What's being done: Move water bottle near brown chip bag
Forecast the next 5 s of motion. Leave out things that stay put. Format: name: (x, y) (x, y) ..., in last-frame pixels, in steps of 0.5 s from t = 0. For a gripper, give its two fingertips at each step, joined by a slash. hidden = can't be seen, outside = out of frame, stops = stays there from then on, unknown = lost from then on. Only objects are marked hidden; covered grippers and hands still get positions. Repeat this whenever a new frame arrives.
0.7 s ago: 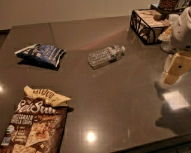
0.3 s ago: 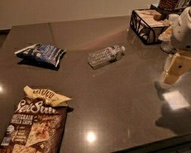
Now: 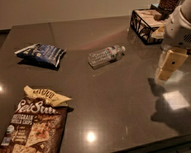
clear plastic water bottle: (106, 56) (106, 56) (106, 56) (106, 56) (106, 56) (106, 55) (103, 55) (97, 59) (87, 70) (82, 78) (83, 83)
robot gripper: (158, 83)/(152, 36) (139, 74)/(129, 33) (122, 68)/(110, 33) (110, 66)/(97, 36) (107, 68)/(94, 41) (104, 64)/(97, 48) (99, 63)/(95, 50) (93, 67)/(88, 53) (83, 79)/(78, 64) (79, 89)/(73, 73) (80, 94)/(73, 77)

